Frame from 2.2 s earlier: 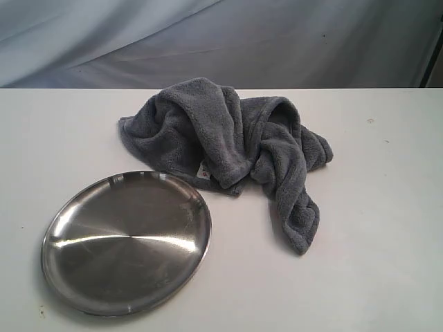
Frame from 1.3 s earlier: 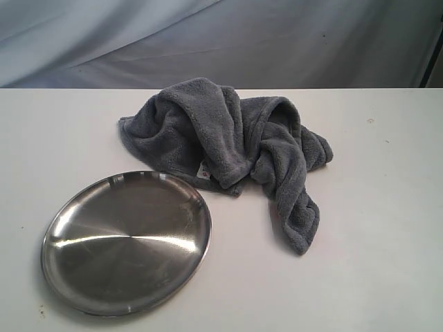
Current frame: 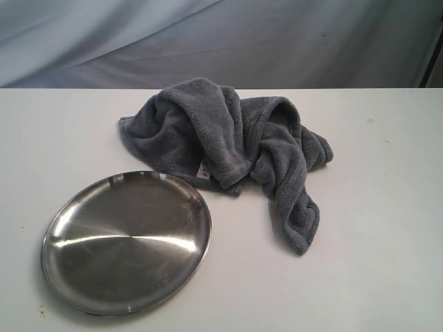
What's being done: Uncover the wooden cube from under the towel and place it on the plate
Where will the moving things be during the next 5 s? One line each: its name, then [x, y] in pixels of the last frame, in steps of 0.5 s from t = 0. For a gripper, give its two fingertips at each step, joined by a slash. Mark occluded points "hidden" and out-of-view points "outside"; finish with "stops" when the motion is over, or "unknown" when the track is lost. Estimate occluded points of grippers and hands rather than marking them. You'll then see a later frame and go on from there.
robot's right gripper: outside outside outside outside outside [419, 219]/[419, 219] [303, 244]/[303, 244] [173, 182]/[173, 182] [233, 128]/[233, 128] [254, 88]/[254, 88] [223, 87]/[223, 87]

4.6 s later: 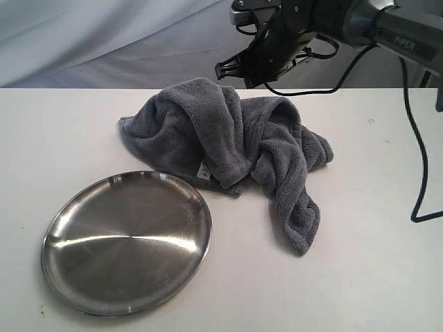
robot's right gripper: [246, 84]/[246, 84] [219, 87]/[219, 87] [195, 85]/[195, 85] [171, 83]/[171, 83] [138, 118]/[138, 118] [156, 164]/[156, 164] [241, 89]/[241, 89] [211, 92]/[211, 92] [202, 86]/[202, 86] [182, 87]/[182, 87] [139, 120]/[139, 120]

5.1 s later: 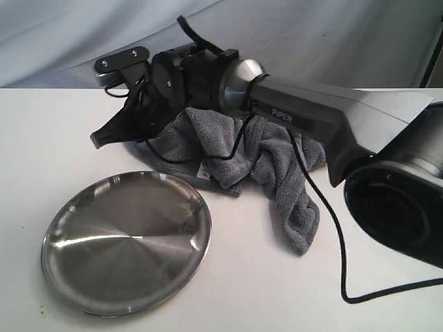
grey towel: [233, 148] [233, 148] [233, 148] [233, 148] [234, 148] [238, 148] [256, 150] [274, 152] [282, 152] stops
robot's right gripper: [129, 134]/[129, 134] [156, 206]/[156, 206] [214, 96]/[214, 96] [175, 108]/[218, 90] [187, 122]/[210, 109] [203, 96]/[204, 95] outside [288, 80]/[289, 80] [245, 99]/[280, 92] [159, 90]/[209, 86] [142, 108]/[194, 105]

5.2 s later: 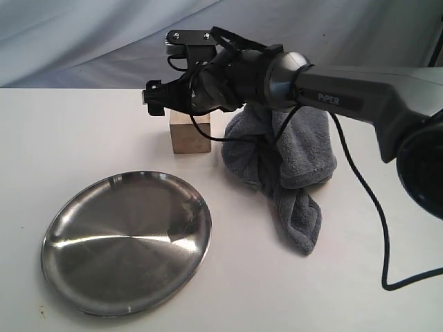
wooden cube: [190, 126] [190, 126] [190, 126] [189, 127] [187, 127] [181, 124] [167, 124] [155, 149] [146, 183] [129, 200] [107, 211]
robot's right gripper: [154, 103]/[207, 101] [166, 107]/[217, 103] [161, 120]/[211, 114] [160, 126]/[208, 120] [164, 126]/[205, 121] [166, 119]/[208, 113] [136, 110]/[183, 97] [118, 139]/[166, 116] [113, 191]/[159, 161] [93, 205]/[138, 173] [68, 215]/[116, 179]

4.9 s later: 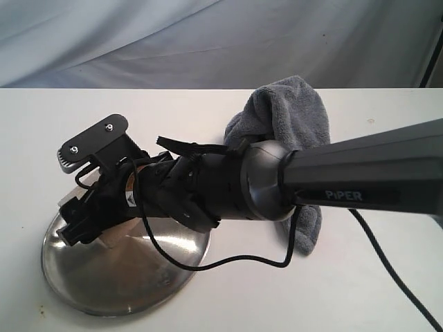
wooden cube: [104, 208] [119, 221] [120, 225] [121, 228] stops
robot's right gripper: [67, 215]/[116, 178] [83, 229]/[129, 192] [103, 250]/[146, 211] [77, 213]/[137, 175] [167, 116]/[169, 115] [242, 57]/[242, 57] [331, 13]/[331, 13] outside outside outside outside

